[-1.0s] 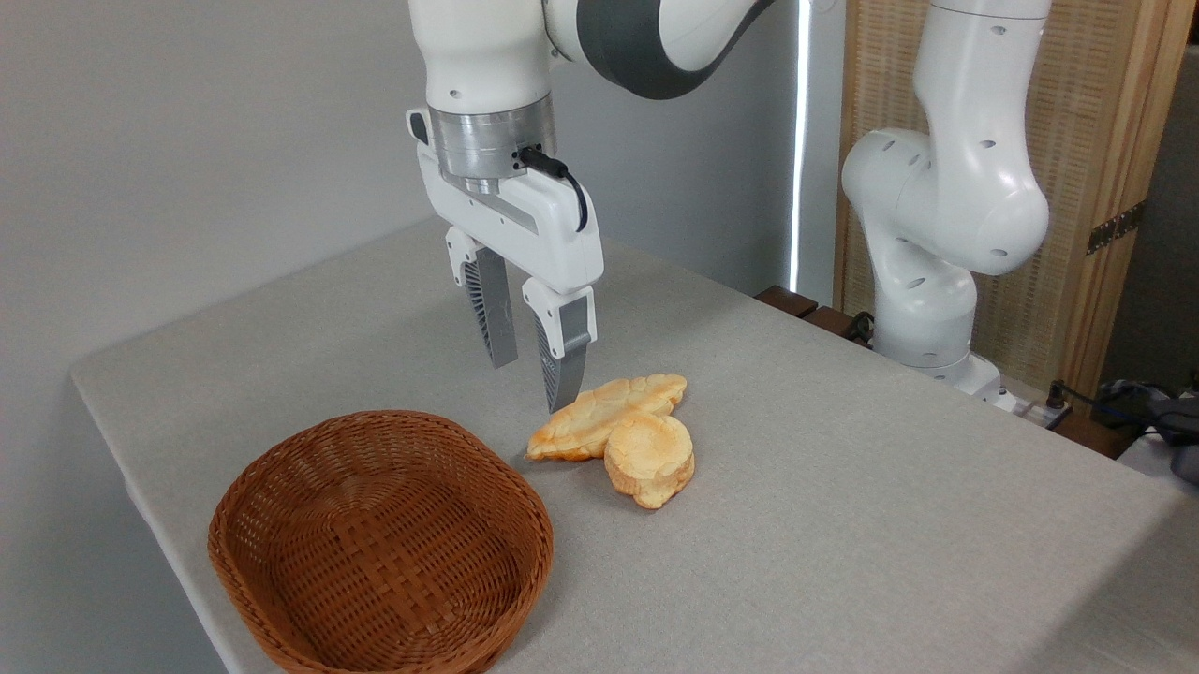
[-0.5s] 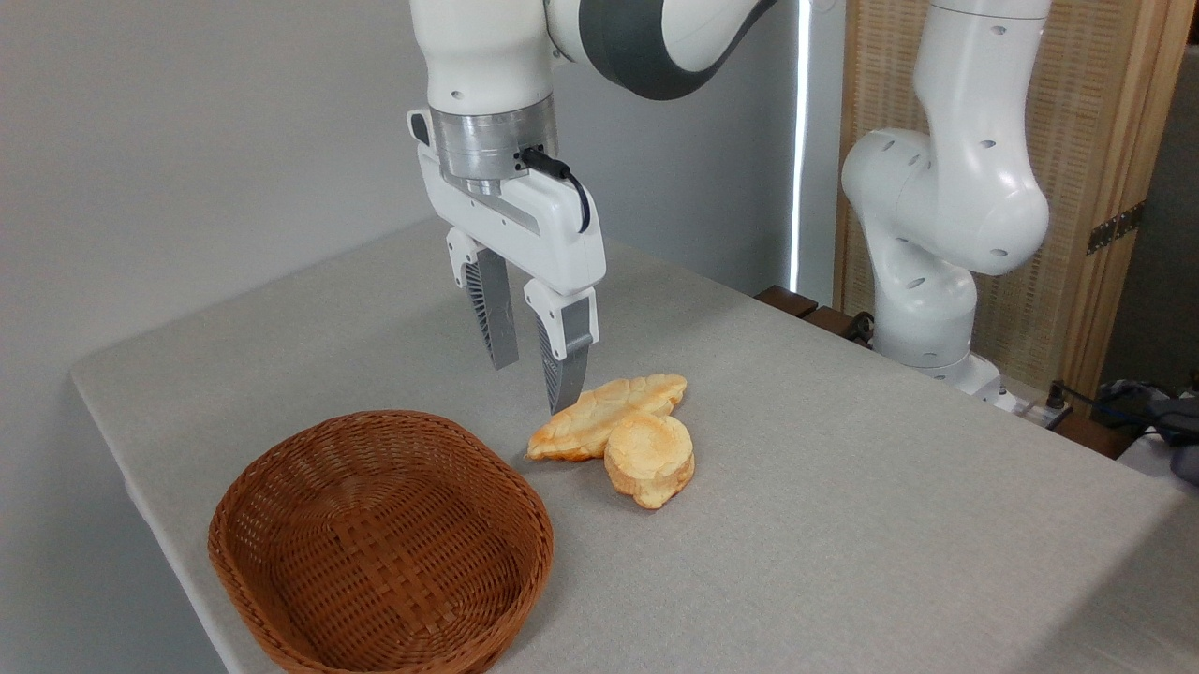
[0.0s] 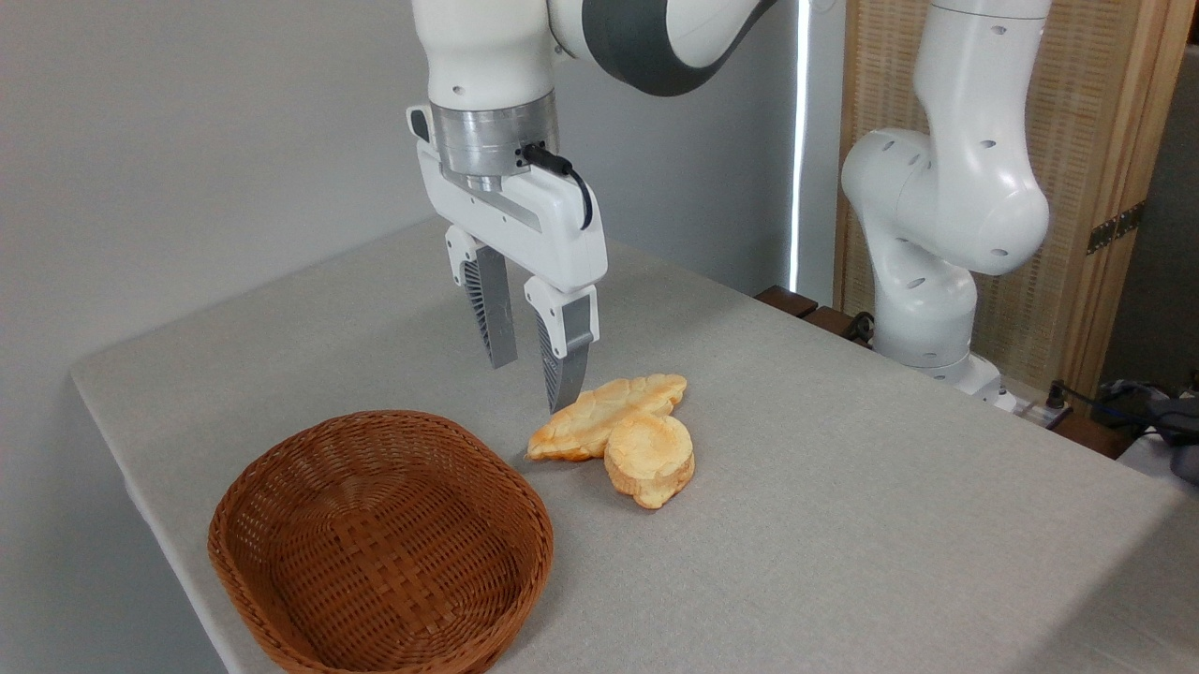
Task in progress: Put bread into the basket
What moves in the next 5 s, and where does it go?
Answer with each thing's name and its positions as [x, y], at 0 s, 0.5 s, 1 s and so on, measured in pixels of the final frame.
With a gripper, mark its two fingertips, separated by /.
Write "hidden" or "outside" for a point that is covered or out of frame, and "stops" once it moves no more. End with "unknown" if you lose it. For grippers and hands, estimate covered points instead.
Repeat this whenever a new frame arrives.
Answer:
round bread: [650, 459] [650, 459] [650, 459] [650, 458] [652, 457] [653, 458] [655, 460] [635, 458] [552, 437] [465, 467] [437, 537]
robot gripper: [502, 365]/[560, 410] [514, 364]/[573, 408] [550, 376]/[610, 421] [589, 403]/[650, 450] [608, 427]/[669, 475] [618, 439]/[673, 484] [621, 444]/[667, 482] [600, 438]/[643, 474] [519, 410]/[563, 448] [437, 429]/[476, 474] [413, 496]/[453, 545]

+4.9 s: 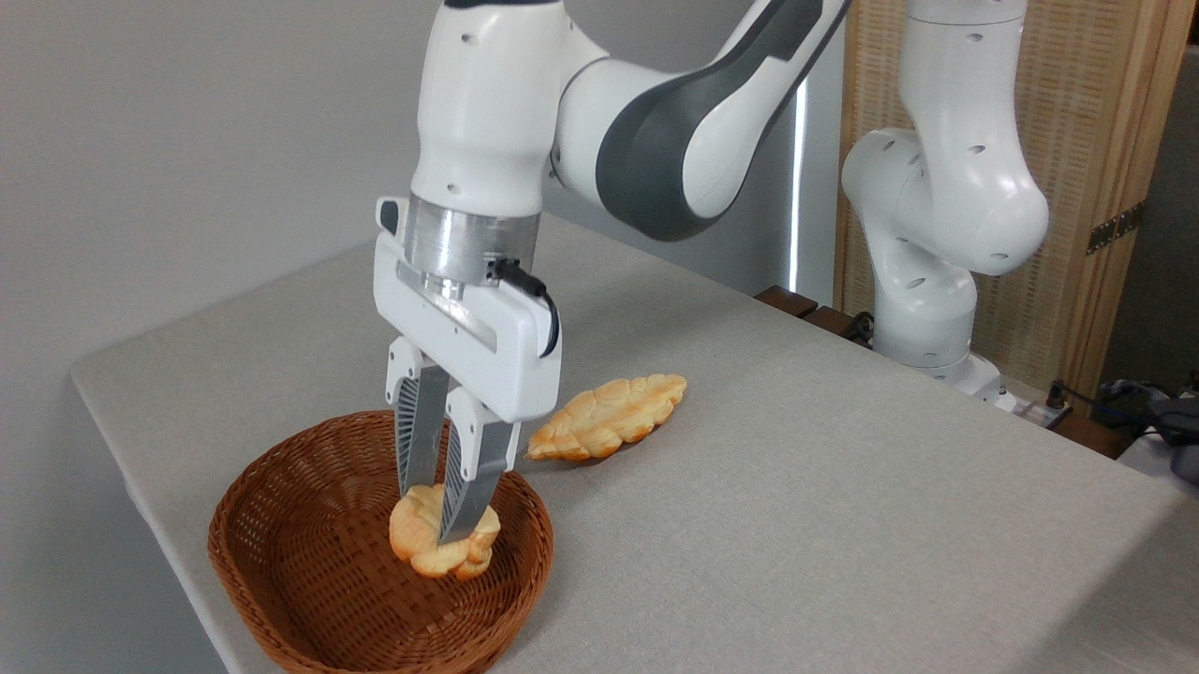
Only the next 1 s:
round bread: [444, 530] [407, 567] [438, 567]
robot gripper: [416, 496]/[452, 543] [403, 496]/[459, 554] [453, 424]/[521, 479]

